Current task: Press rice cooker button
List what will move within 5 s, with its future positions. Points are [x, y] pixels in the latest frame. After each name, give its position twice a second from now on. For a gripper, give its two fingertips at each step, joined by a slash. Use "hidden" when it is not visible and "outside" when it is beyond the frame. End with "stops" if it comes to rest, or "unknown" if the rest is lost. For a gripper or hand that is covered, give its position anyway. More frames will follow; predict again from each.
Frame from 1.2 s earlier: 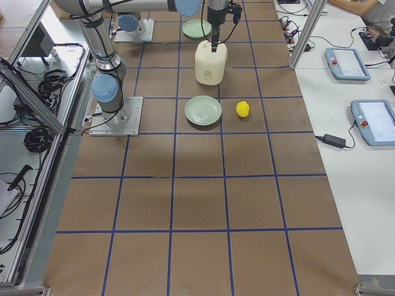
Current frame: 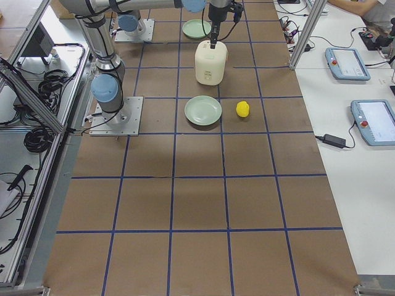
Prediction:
black robot gripper: [212, 48]/[214, 48] [211, 47]/[212, 47] [209, 47]/[210, 47] [209, 48]/[211, 48] [211, 51]/[212, 51] [211, 54]/[212, 54] [210, 55]/[212, 55] [210, 57]/[211, 57] [210, 55]/[212, 55] [213, 50]/[214, 50] [216, 45]/[217, 45]

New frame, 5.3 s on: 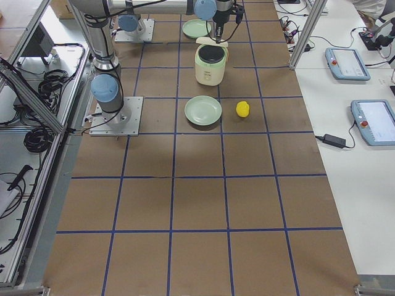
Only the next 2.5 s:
cream rice cooker lid: [212, 41] [215, 32] [215, 28] stops

